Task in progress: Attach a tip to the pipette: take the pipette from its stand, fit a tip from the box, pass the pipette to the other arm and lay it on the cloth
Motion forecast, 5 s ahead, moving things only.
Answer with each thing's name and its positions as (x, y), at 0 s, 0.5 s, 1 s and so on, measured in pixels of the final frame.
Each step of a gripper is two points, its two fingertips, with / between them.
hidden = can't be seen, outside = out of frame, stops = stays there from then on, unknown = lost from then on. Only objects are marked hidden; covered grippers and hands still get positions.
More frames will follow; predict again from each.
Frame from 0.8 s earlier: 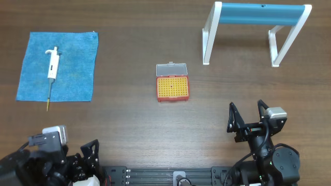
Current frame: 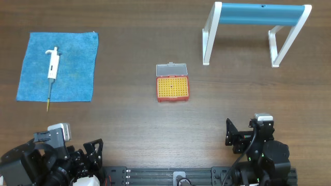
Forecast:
robot's left gripper: (76, 147)/(101, 141) (76, 147)/(101, 141) (71, 79)/(101, 88) (74, 90)/(99, 91) (77, 95)/(100, 94) stops
robot's right gripper: (230, 120)/(253, 120) (229, 121)/(253, 121) (229, 121)/(253, 121) (229, 121)/(253, 121) (229, 121)/(253, 121) (229, 121)/(253, 121) (235, 105)/(262, 105) (237, 92)/(263, 92) (237, 95)/(262, 96) stops

